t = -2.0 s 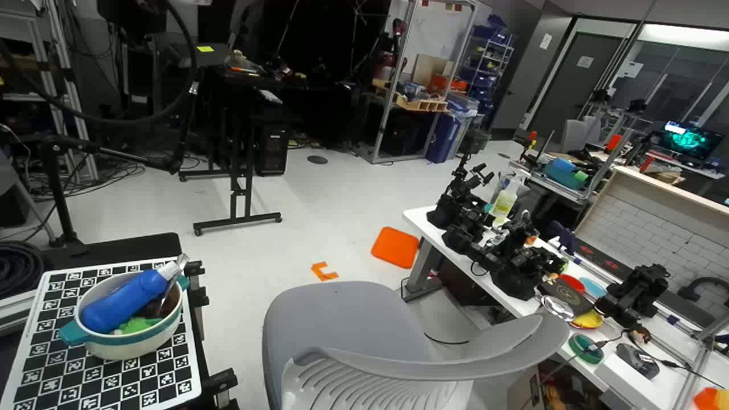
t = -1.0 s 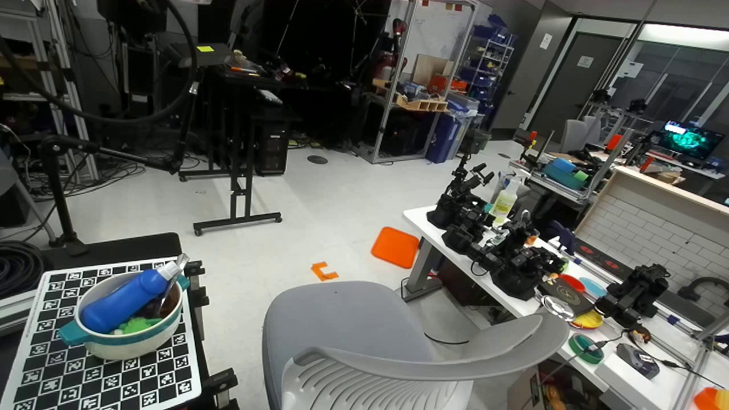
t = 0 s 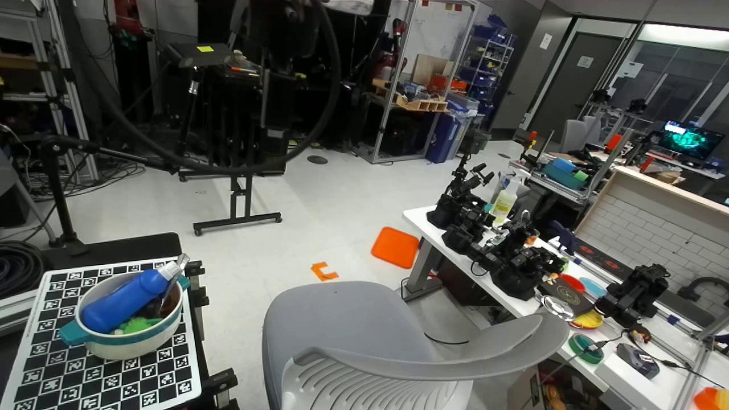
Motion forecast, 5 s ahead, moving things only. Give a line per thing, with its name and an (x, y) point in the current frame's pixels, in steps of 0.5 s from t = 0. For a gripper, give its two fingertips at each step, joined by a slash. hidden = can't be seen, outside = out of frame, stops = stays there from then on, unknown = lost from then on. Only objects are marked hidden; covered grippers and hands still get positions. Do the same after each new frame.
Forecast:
grey and white office chair: (387, 370) (387, 370) (387, 370) (387, 370) (387, 370) (387, 370) (388, 370) (389, 369) (385, 359) (359, 334) (338, 313)
gripper: (274, 153)/(271, 124) (312, 211)/(308, 176) (319, 261)/(314, 218) (325, 341)/(321, 280) (344, 403)/(336, 332) (369, 393)/(357, 339) (367, 372)/(362, 352) (364, 350)/(360, 336) (345, 302)/(342, 292) (310, 247)/(308, 240) (291, 223)/(291, 218)

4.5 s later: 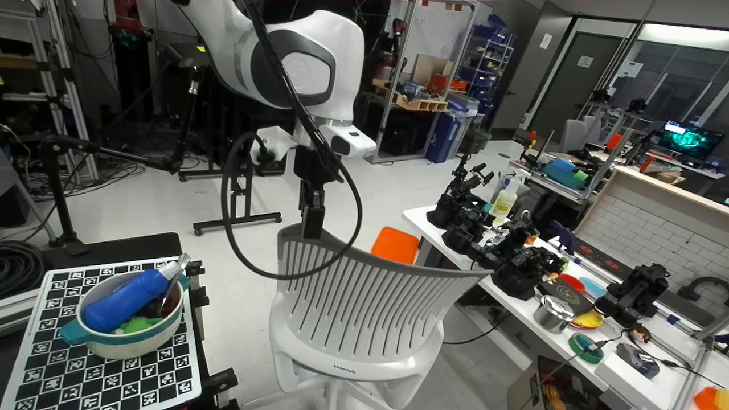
grey and white office chair: (358, 333) (337, 312) (316, 291) (295, 270) (283, 254) (274, 242) (268, 232) (265, 226) stops
gripper: (308, 243)/(306, 237) (292, 223)/(291, 218) (309, 215)/(303, 200) (334, 208)/(322, 188) (361, 198)/(342, 175) (385, 175)/(363, 152) (391, 159)/(372, 136) (363, 148)/(349, 122) (341, 163)/(329, 137) (342, 135)/(330, 109) (327, 119)/(315, 93)

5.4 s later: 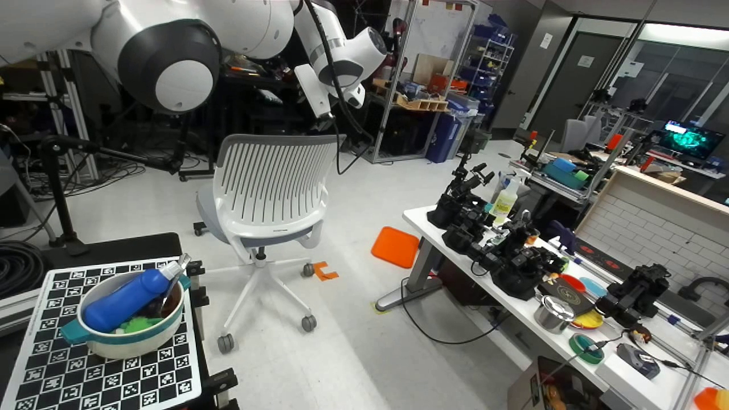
grey and white office chair: (264, 223) (264, 223) (264, 223) (264, 223) (265, 225) (269, 231) (280, 253) (308, 282) (335, 302) (343, 287) (345, 268)
gripper: (311, 128)/(299, 104) (321, 115)/(305, 92) (322, 133)/(307, 111) (311, 149)/(298, 130) (304, 147)/(299, 139) (314, 148)/(313, 146) (353, 167)/(352, 165) (403, 200)/(402, 197) (439, 228)/(438, 224) (425, 214)/(423, 211) (403, 197)/(401, 194)

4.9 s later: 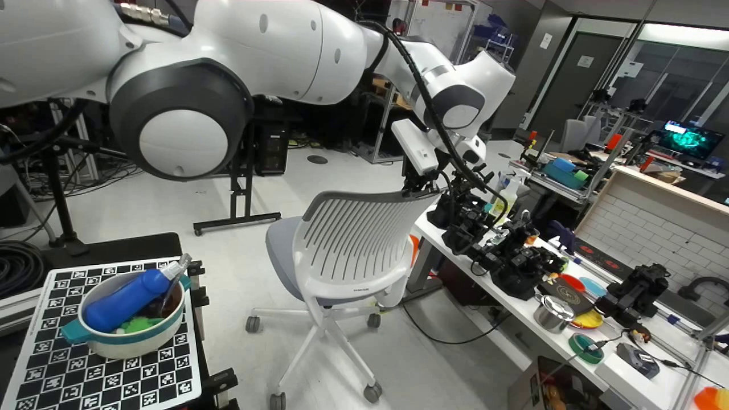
grey and white office chair: (345, 270) (343, 257) (341, 244) (338, 240) stops
gripper: (406, 199)/(404, 196) (386, 185)/(385, 183) (369, 174)/(368, 172) (358, 167)/(357, 165) (352, 164)/(350, 162) (351, 168)/(345, 159) (370, 177)/(357, 160) (399, 194)/(383, 174) (410, 181)/(393, 162) (413, 182)/(395, 163) (412, 175)/(395, 155)

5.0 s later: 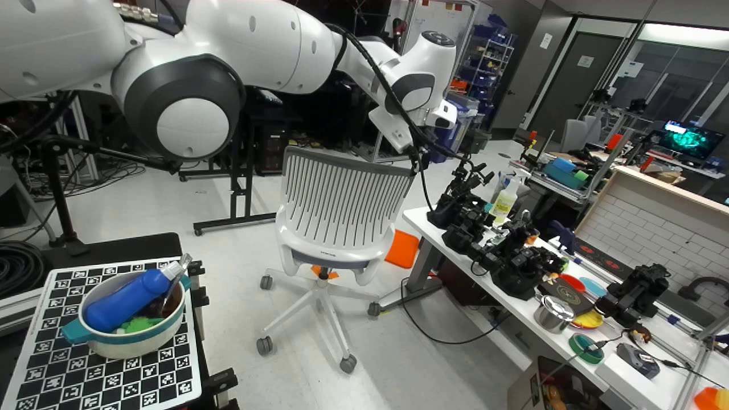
grey and white office chair: (335, 236) (335, 236) (336, 236) (338, 239) (341, 245) (344, 251) (351, 262) (363, 280) stops
gripper: (412, 175)/(395, 155) (407, 178)/(391, 157) (404, 181)/(393, 167) (400, 171)/(398, 169) (403, 172)/(402, 170) (414, 180)/(414, 179) (438, 199)/(437, 198) (463, 217)/(463, 215) (470, 218)/(469, 216) (465, 217)/(464, 215) (461, 215)/(461, 213)

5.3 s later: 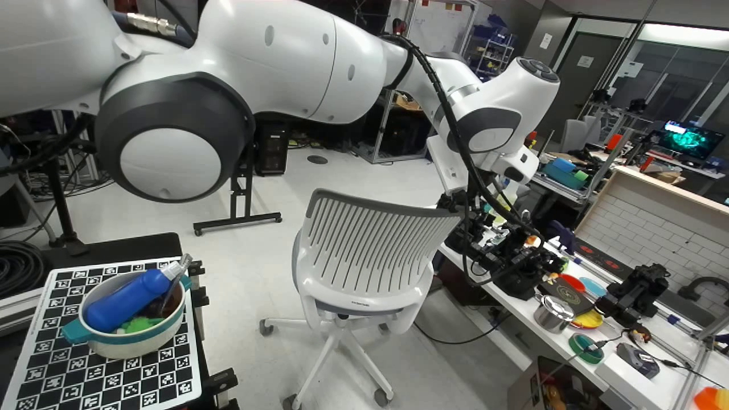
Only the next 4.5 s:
grey and white office chair: (363, 277) (357, 267) (353, 261) (350, 256) stops
gripper: (453, 213)/(452, 211) (434, 205)/(433, 203) (418, 194)/(416, 191) (409, 183)/(395, 169) (401, 171)/(383, 152) (402, 174)/(387, 157) (427, 185)/(410, 166) (448, 188)/(426, 167) (423, 164)/(401, 146) (424, 189)/(403, 170)

